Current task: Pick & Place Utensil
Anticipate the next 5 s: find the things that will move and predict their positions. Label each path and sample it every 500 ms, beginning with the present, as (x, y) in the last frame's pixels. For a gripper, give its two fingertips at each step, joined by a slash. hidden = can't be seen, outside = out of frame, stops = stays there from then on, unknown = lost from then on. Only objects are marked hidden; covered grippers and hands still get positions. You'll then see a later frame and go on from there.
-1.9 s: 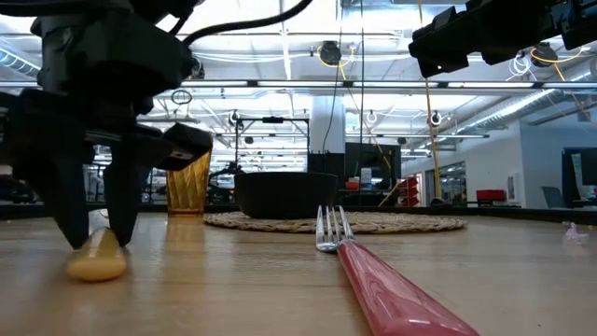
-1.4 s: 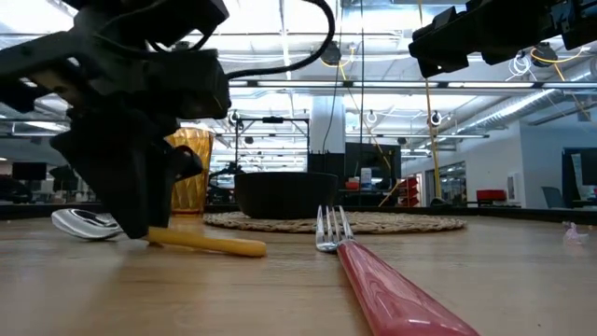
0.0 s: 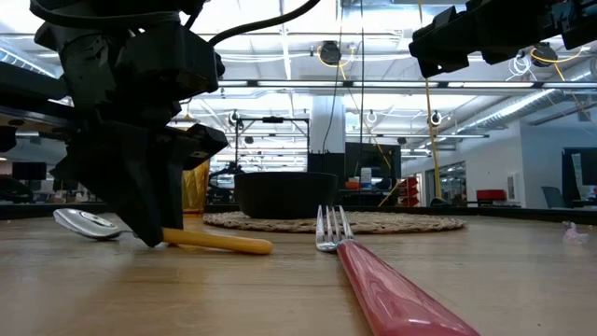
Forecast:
yellow-handled spoon: (161, 234) (178, 235) (194, 235) (207, 235) (207, 235) (208, 234) (209, 232) (209, 232) (208, 230) (213, 205) (264, 156)
robot's left gripper: (169, 243)/(158, 245) (186, 236)/(177, 238) (198, 194)/(195, 194) (203, 185)/(186, 187) (217, 232)/(183, 242) (196, 250)/(189, 252) (204, 243)/(197, 245) (204, 242)/(197, 245) (204, 242)/(196, 244) (214, 199)/(207, 200) (248, 84)/(247, 84)

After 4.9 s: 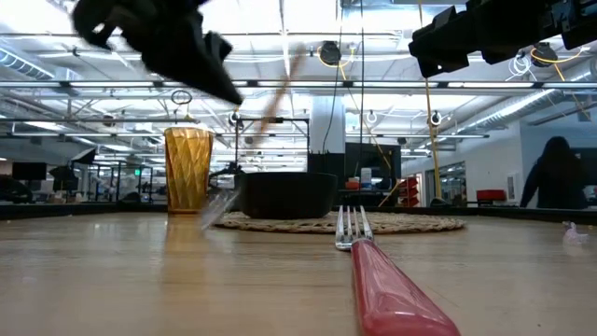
yellow-handled spoon: (256, 138) (299, 230) (299, 230) (299, 230) (299, 230) (299, 230) (304, 231) (305, 231) (199, 232) (192, 232) (203, 231)
robot's left gripper: (241, 103)/(239, 103) (255, 101)/(252, 100) (284, 134)/(280, 130) (293, 127)/(288, 118) (311, 177)/(307, 170) (314, 207)/(311, 204) (318, 230)/(317, 230) (273, 266)/(270, 269) (167, 256)/(156, 256) (161, 236)/(150, 236) (204, 220)/(179, 214)
robot's right gripper: (432, 40)/(414, 50) (432, 39)/(414, 49) (434, 45)/(415, 55) (435, 49)/(416, 58) (436, 51)/(417, 60) stops

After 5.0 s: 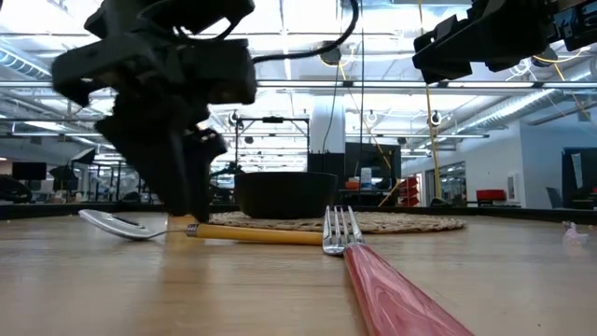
yellow-handled spoon: (203, 231) (203, 231) (204, 230) (201, 229) (199, 228) (193, 222) (186, 217) (214, 196) (249, 103) (292, 88) (306, 99)
robot's left gripper: (204, 220)/(179, 214) (245, 217)/(224, 215) (222, 252)/(205, 258) (194, 261)/(191, 262) (202, 258)/(200, 259) (215, 236)/(214, 238) (215, 222)/(214, 222) (238, 196)/(236, 195) (275, 101)/(276, 97) (308, 81)/(311, 79) (312, 95)/(316, 94)
robot's right gripper: (436, 54)/(417, 63) (436, 55)/(417, 63) (436, 55)/(417, 63) (436, 54)/(417, 63) (436, 54)/(417, 63) (438, 59)/(419, 67) (438, 59)/(419, 68) (439, 61)/(420, 70) (440, 64)/(421, 72) stops

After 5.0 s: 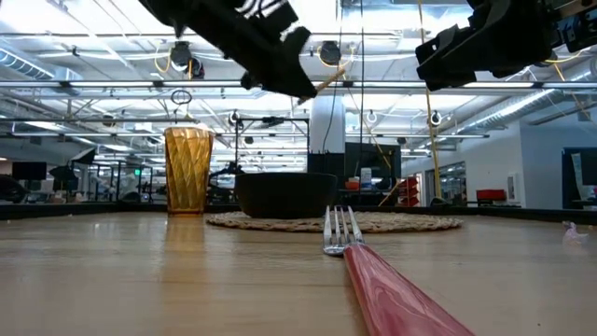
yellow-handled spoon: (306, 99) (313, 152) (315, 159) (316, 167) (315, 172) (317, 180) stops
robot's left gripper: (312, 95)/(316, 94) (320, 146)/(325, 146) (321, 163)/(326, 163) (321, 162)/(327, 163) (321, 164)/(326, 164) (316, 165)/(327, 166) (322, 153)/(334, 154) (296, 72)/(301, 71) (234, 44)/(225, 38) (186, 48)/(176, 45) (167, 67)/(157, 66)
robot's right gripper: (441, 66)/(422, 74) (445, 73)/(426, 81) (447, 78)/(428, 86) (447, 77)/(427, 85) (447, 77)/(427, 85) (446, 77)/(427, 85) (446, 77)/(427, 85) (446, 77)/(427, 85) (440, 63)/(421, 71) (428, 30)/(403, 41) (400, 26)/(357, 42)

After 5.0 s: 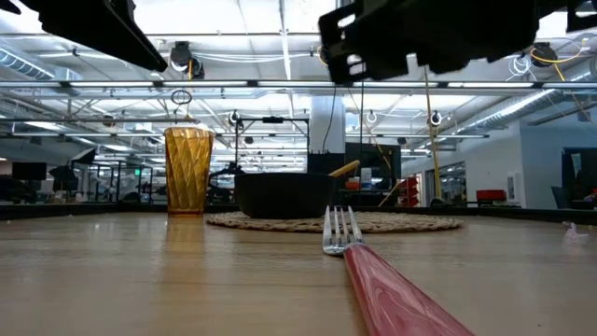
red-handled fork: (383, 282) (368, 280) (352, 279) (337, 272) (326, 249) (327, 250) (332, 254) (328, 248) (331, 247) (327, 247) (308, 203)
robot's left gripper: (167, 67)/(157, 66) (159, 56)/(149, 55) stops
robot's right gripper: (400, 26)/(357, 42) (369, 166)/(318, 171) (381, 256)/(337, 255) (378, 265)/(348, 264) (380, 240)/(355, 239) (357, 209)/(329, 210) (354, 249)/(324, 245) (352, 259)/(337, 257) (364, 269)/(352, 267) (342, 252)/(331, 251) (323, 206)/(313, 206)

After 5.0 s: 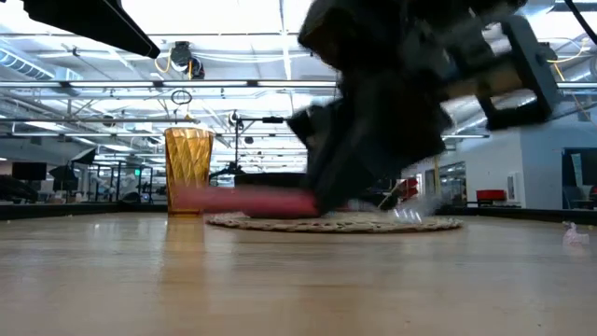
red-handled fork: (308, 203) (280, 123) (263, 62) (288, 84) (304, 107) (293, 134) (295, 151) (291, 156) (285, 154) (277, 160) (267, 175)
robot's left gripper: (159, 52)/(150, 51) (160, 52)/(151, 50) (162, 49)/(155, 48) (164, 45)/(159, 45) (167, 40)/(165, 40) (170, 34)/(169, 33) (172, 33)/(172, 32) (173, 32)/(173, 30) (174, 31)/(173, 29) (174, 31)/(173, 29) (170, 30)/(167, 28)
robot's right gripper: (323, 206)/(313, 206) (277, 82)/(273, 84) (245, 48)/(247, 50) (258, 74)/(260, 75) (295, 91)/(298, 94) (281, 120)/(285, 122) (284, 132)/(287, 134) (280, 145)/(284, 146) (271, 151)/(275, 153) (269, 139)/(272, 141) (255, 162)/(259, 164)

